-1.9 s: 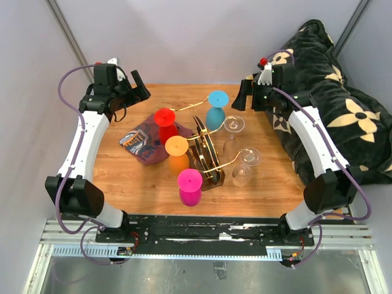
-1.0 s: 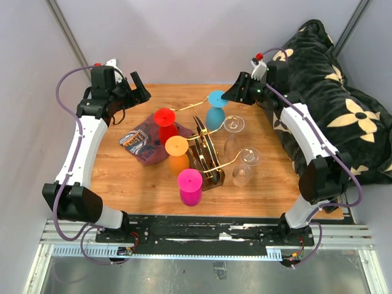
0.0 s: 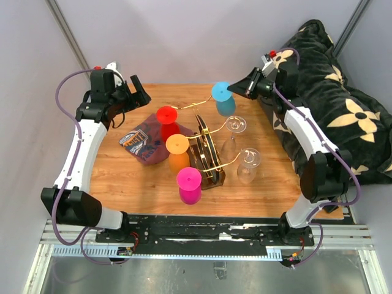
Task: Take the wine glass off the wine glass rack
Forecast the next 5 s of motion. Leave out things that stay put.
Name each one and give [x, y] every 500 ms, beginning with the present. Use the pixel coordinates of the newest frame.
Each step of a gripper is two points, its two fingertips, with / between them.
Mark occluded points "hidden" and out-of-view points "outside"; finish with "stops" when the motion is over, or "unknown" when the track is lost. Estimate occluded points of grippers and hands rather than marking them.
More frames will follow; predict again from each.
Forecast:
blue wine glass: [224, 99] [226, 99] [239, 102] [252, 86] [260, 71] [260, 68] [250, 75] [238, 86] [236, 90] stops
robot's left gripper: [130, 105]/[149, 98] [130, 106]/[150, 98] [131, 108]/[150, 100] [132, 111]/[151, 104] [133, 113]/[152, 105] [137, 116]/[155, 109] [138, 115]/[155, 107] [139, 118]/[156, 110] stops
robot's right gripper: [228, 88]/[228, 88] [216, 87]/[216, 87] [236, 93]/[236, 93] [249, 83]/[249, 83] [252, 92]/[252, 92] [250, 92]/[251, 91] [244, 99]/[244, 99] [235, 110]/[235, 109] [233, 113]/[233, 111] [236, 119]/[234, 105] [243, 129]/[239, 110]

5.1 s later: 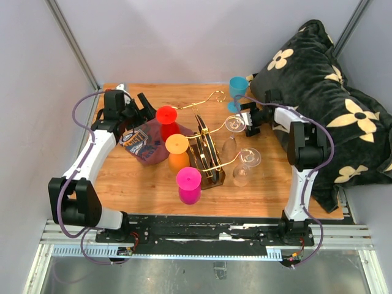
clear flute glass: [232, 138] [233, 138] [233, 138] [232, 138] [233, 138] [231, 133] [235, 135] [239, 137] [242, 131] [238, 132] [236, 135]
robot's right gripper: [244, 130]/[240, 112] [249, 129]/[250, 110] [273, 84]/[293, 70] [249, 118]/[255, 122] [246, 118]/[249, 121] [238, 124]/[238, 125] [241, 125]/[242, 126] [242, 123]/[244, 124] [244, 121]/[245, 121] [236, 114]/[237, 115] [241, 130]/[241, 130]

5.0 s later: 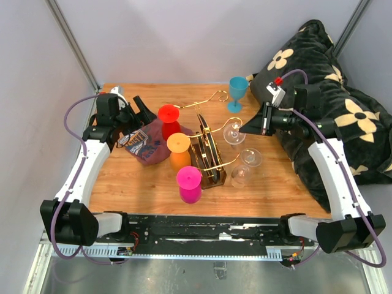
clear flute glass: [236, 135] [254, 128] [256, 86] [199, 77] [174, 78] [164, 86] [162, 87] [152, 80] [131, 84] hidden hidden
robot's left gripper: [138, 125]/[155, 116] [134, 125]/[151, 115] [131, 105]/[149, 96] [141, 78]/[158, 74] [147, 70]/[161, 67] [151, 68]/[162, 64] [157, 71]/[162, 66] [140, 58]/[148, 54] [110, 61]/[123, 58] [110, 82]/[122, 79] [118, 68]/[131, 65]
robot's right gripper: [240, 130]/[241, 130] [261, 127]/[262, 126] [254, 100]/[255, 99] [206, 109]/[206, 108] [186, 111]/[186, 110] [178, 120]/[178, 119] [179, 119]/[179, 119] [189, 123]/[187, 95] [210, 118]/[218, 89] [214, 116]/[229, 90] [211, 128]/[227, 104]

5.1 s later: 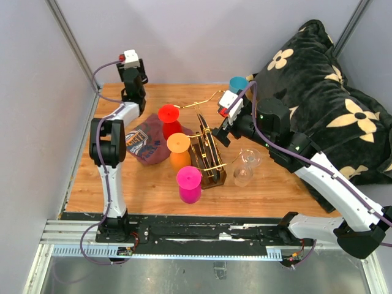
maroon printed cloth: [152, 140] [152, 140] [152, 140] [152, 140] [152, 140] [152, 140] [150, 139] [140, 136] [123, 139] [116, 136] [116, 122]
robot's left gripper: [124, 67]/[136, 65] [142, 70]/[154, 69] [141, 73]/[160, 71] [140, 72]/[160, 70] [132, 63]/[152, 58] [119, 104]/[138, 93] [137, 142]/[155, 134] [118, 143]/[130, 129] [95, 137]/[107, 121] [105, 151]/[117, 136] [105, 131]/[118, 118]
robot's right gripper: [211, 128]/[226, 104] [212, 132]/[227, 108] [212, 133]/[227, 110] [215, 134]/[230, 110] [221, 137]/[239, 113] [225, 141]/[242, 118] [231, 144]/[250, 120] [237, 146]/[256, 122] [232, 144]/[250, 121] [232, 144]/[250, 121] [213, 134]/[233, 118]

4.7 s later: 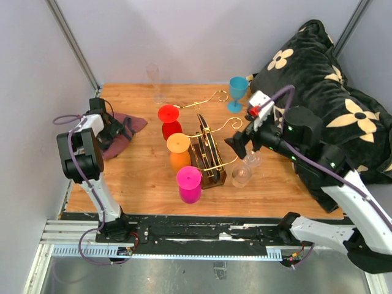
red wine glass: [170, 123] [170, 123] [170, 123] [170, 123] [171, 122] [171, 116] [181, 107] [185, 101] [193, 99] [190, 105] [179, 114]
maroon printed cloth: [116, 134] [116, 113] [115, 101] stops
orange wine glass: [179, 151] [179, 151] [179, 151] [179, 151] [179, 151] [179, 151] [183, 145] [185, 140] stops
pink wine glass: [189, 184] [189, 184] [189, 184] [189, 184] [189, 184] [189, 184] [186, 178] [184, 173] stops
robot's left gripper: [106, 148]/[119, 134] [107, 115]/[118, 102] [105, 88]/[117, 74] [108, 85]/[121, 69] [109, 87]/[121, 71] [110, 90]/[123, 75] [111, 91]/[123, 76] [112, 96]/[125, 81] [112, 96]/[125, 82] [113, 99]/[127, 86] [118, 105]/[131, 92]
robot's right gripper: [225, 138]/[244, 117] [207, 126]/[226, 114] [180, 118]/[189, 114] [172, 112]/[180, 110] [172, 115]/[178, 113] [171, 115]/[172, 115] [183, 107]/[183, 107] [188, 97]/[189, 97] [192, 89]/[193, 89] [202, 98]/[202, 98] [182, 107]/[183, 107]

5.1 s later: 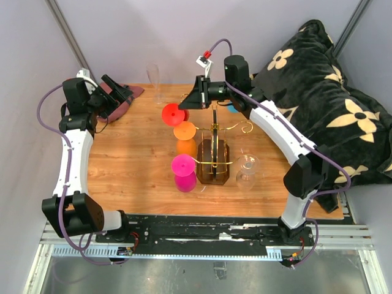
red wine glass: [175, 115] [146, 129] [145, 118] [143, 118] [143, 118] [142, 119] [137, 109] [142, 105] [141, 104] [139, 107] [139, 107]
robot's left gripper: [118, 105]/[132, 92] [122, 104]/[134, 91] [122, 106]/[136, 93] [128, 107]/[142, 97] [132, 113]/[146, 103] [135, 113]/[148, 104] [128, 106]/[142, 97] [129, 96]/[146, 93] [130, 95]/[147, 94] [127, 101]/[147, 101] [126, 98]/[145, 97]
robot's right gripper: [179, 107]/[179, 107] [150, 140]/[150, 140] [152, 141]/[152, 141] [150, 142]/[150, 141] [148, 141]/[148, 141] [148, 142]/[148, 141] [153, 147]/[152, 120] [181, 141]/[187, 123] [195, 121]/[209, 111] [194, 121]/[203, 121] [189, 128]/[199, 129]

